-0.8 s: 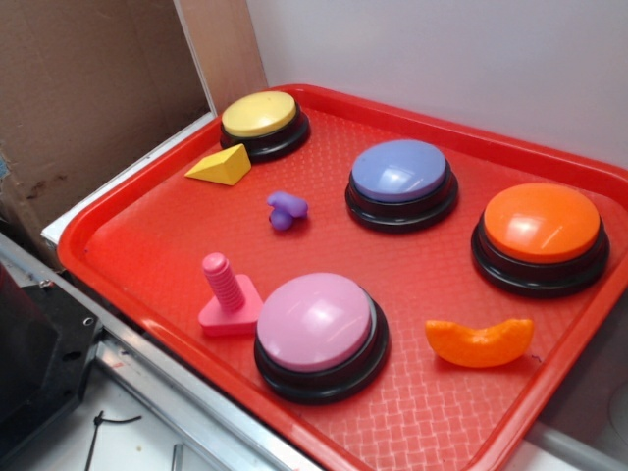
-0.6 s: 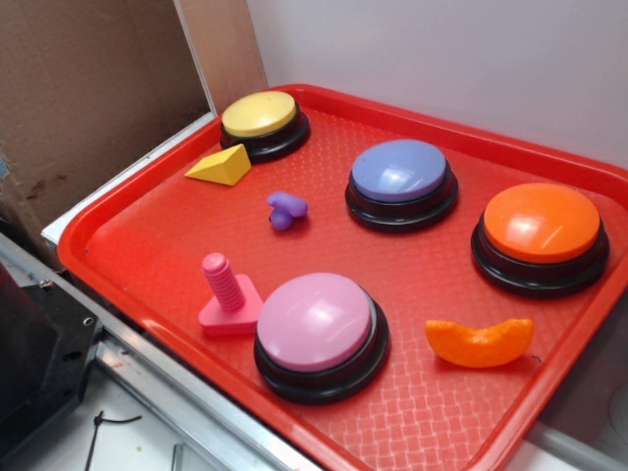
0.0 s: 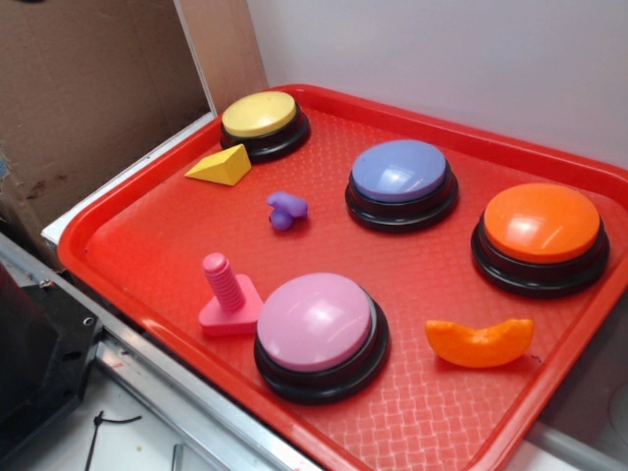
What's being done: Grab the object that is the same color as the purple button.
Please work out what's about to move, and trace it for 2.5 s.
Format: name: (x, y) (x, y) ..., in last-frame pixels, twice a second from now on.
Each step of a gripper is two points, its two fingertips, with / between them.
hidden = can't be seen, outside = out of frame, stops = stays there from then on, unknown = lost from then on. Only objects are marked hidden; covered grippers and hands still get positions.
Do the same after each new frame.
robot's right gripper: outside/(70, 0) outside/(303, 22) (245, 156)/(272, 200) (290, 222)/(309, 268) (308, 221)/(326, 263) (279, 214)/(297, 247)

